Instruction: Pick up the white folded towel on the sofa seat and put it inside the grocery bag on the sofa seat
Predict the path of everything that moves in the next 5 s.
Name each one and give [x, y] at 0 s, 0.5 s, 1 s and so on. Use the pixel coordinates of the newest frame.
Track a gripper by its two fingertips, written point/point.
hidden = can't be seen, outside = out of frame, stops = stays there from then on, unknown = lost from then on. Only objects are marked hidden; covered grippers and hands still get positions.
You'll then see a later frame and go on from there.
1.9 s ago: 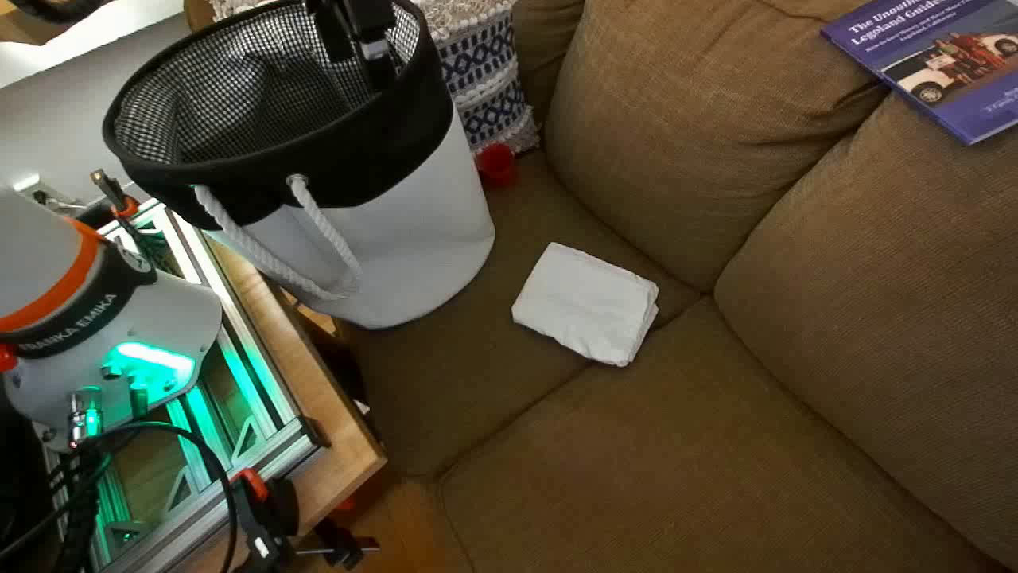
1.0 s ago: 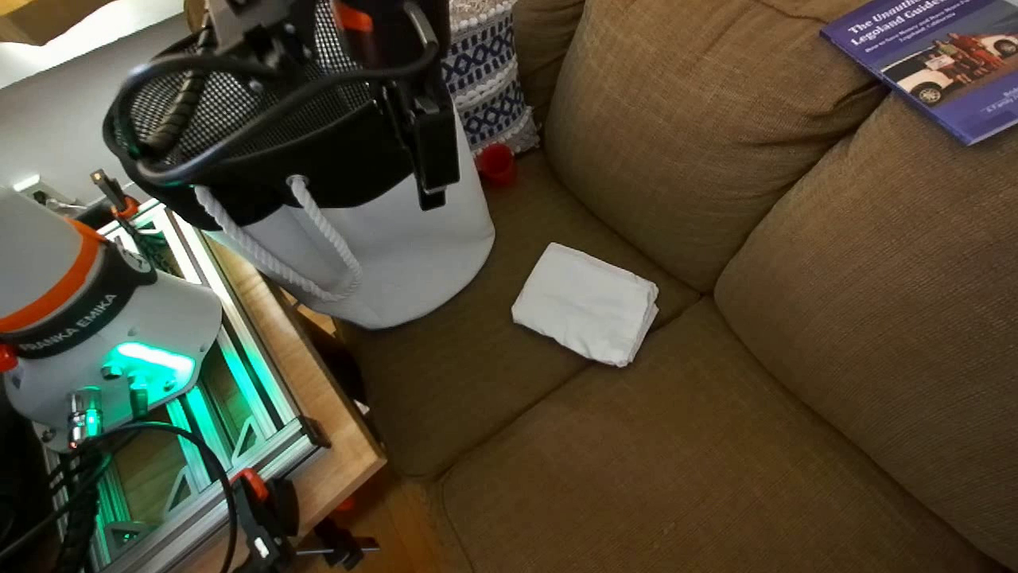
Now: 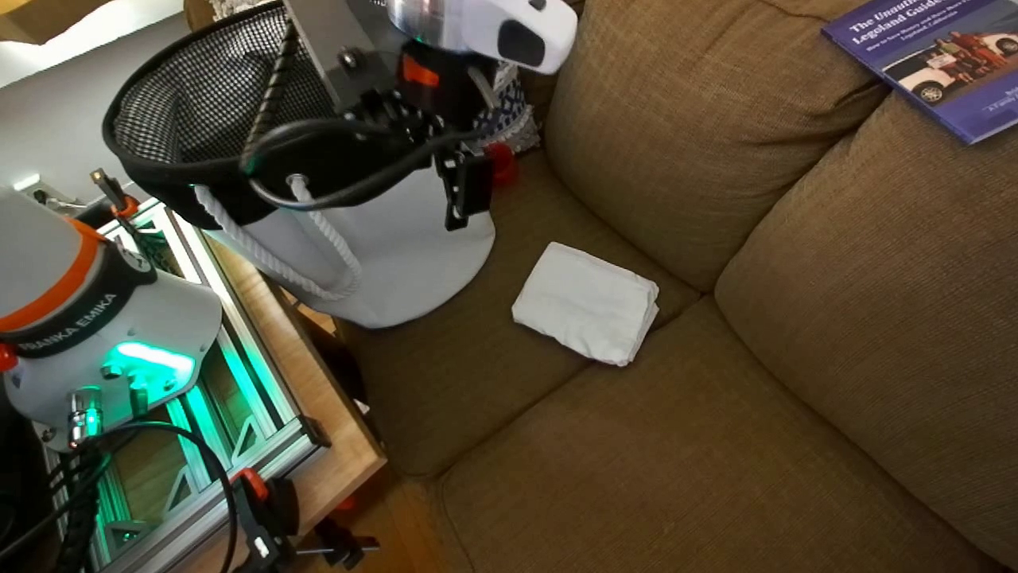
gripper: [457, 227]/[423, 173] [505, 274]/[464, 225] [540, 265]/[500, 221] [592, 281]/[557, 241] [606, 274]/[574, 233] [628, 287]/[614, 240] [630, 281]/[621, 236] [618, 270]/[620, 228] [581, 284]/[596, 253] [581, 285]/[599, 258] [583, 288]/[600, 261]

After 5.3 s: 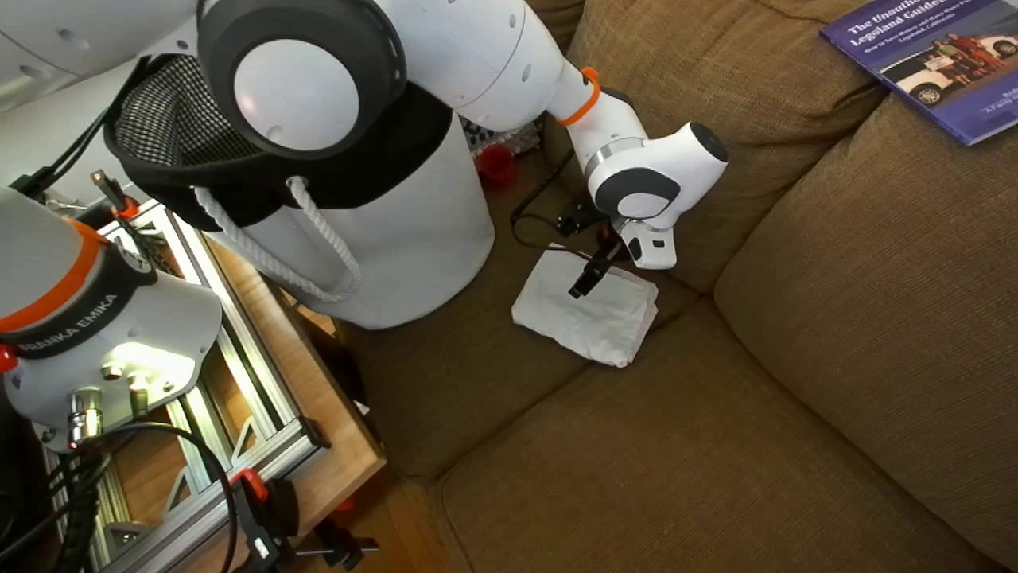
gripper: [575, 296]/[592, 270] [570, 296]/[578, 285] [587, 286]/[593, 263] [591, 279]/[598, 247] [584, 279]/[593, 249] [579, 279]/[586, 260] [572, 275]/[573, 273] [580, 271]/[580, 269] [593, 252]/[594, 250] [571, 232]/[571, 230] [562, 243]/[563, 242]

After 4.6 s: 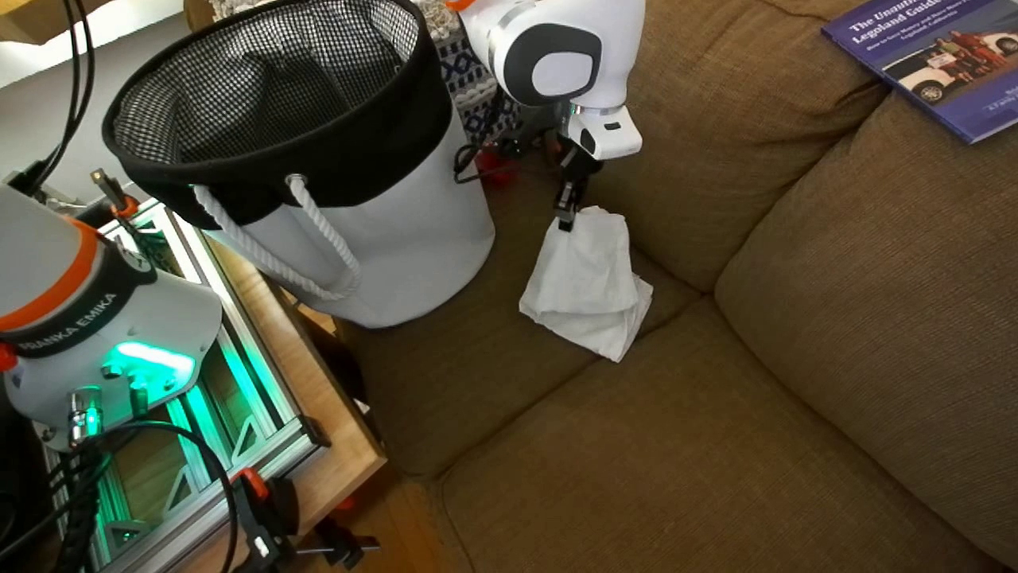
white folded towel: [585, 285] [565, 306] [528, 334] [490, 355] [491, 358] [501, 332] [484, 147] [462, 94] [439, 50] [428, 31] [416, 24]
gripper: [565, 230]/[566, 229] [557, 256]/[558, 254] [492, 294]/[495, 293] [458, 330]/[462, 329] [464, 316]/[468, 315] [471, 289]/[477, 288] outside outside outside outside outside

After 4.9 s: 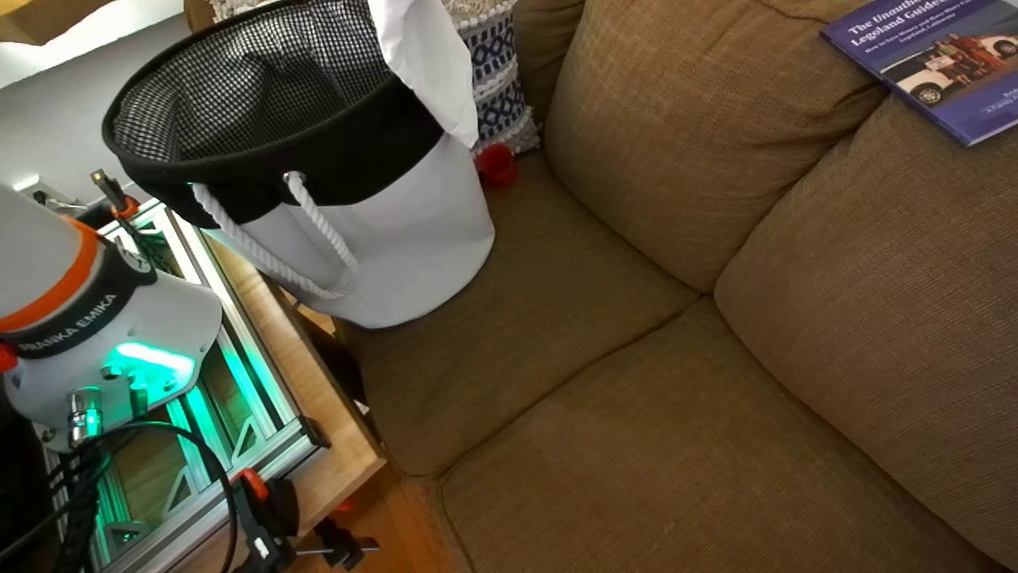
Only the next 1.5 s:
white folded towel: [423, 25] [373, 18] [323, 11] [290, 6]
gripper: outside outside outside [182, 6]/[186, 4]

